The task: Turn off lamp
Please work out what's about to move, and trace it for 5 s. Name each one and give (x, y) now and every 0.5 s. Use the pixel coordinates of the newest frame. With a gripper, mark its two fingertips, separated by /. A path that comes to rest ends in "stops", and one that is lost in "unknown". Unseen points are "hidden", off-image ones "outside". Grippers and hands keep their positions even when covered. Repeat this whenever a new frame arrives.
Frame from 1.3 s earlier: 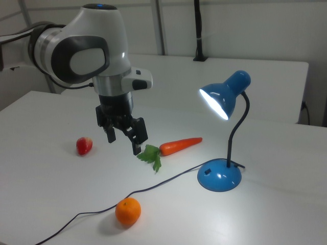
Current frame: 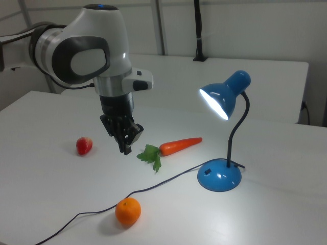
black robot gripper: (123, 152)/(127, 154) (149, 155)/(152, 157) (175, 159)/(178, 160) (191, 164)/(194, 165) (196, 170)/(199, 171) (201, 172)/(204, 172) stops

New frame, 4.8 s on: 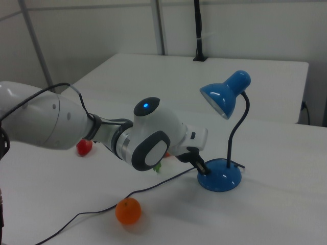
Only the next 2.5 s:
black robot gripper: (205, 173)/(207, 174) (202, 172)/(204, 172) (198, 170)/(200, 171) (195, 169)/(197, 170) (169, 158)/(171, 159) (149, 150)/(152, 151)

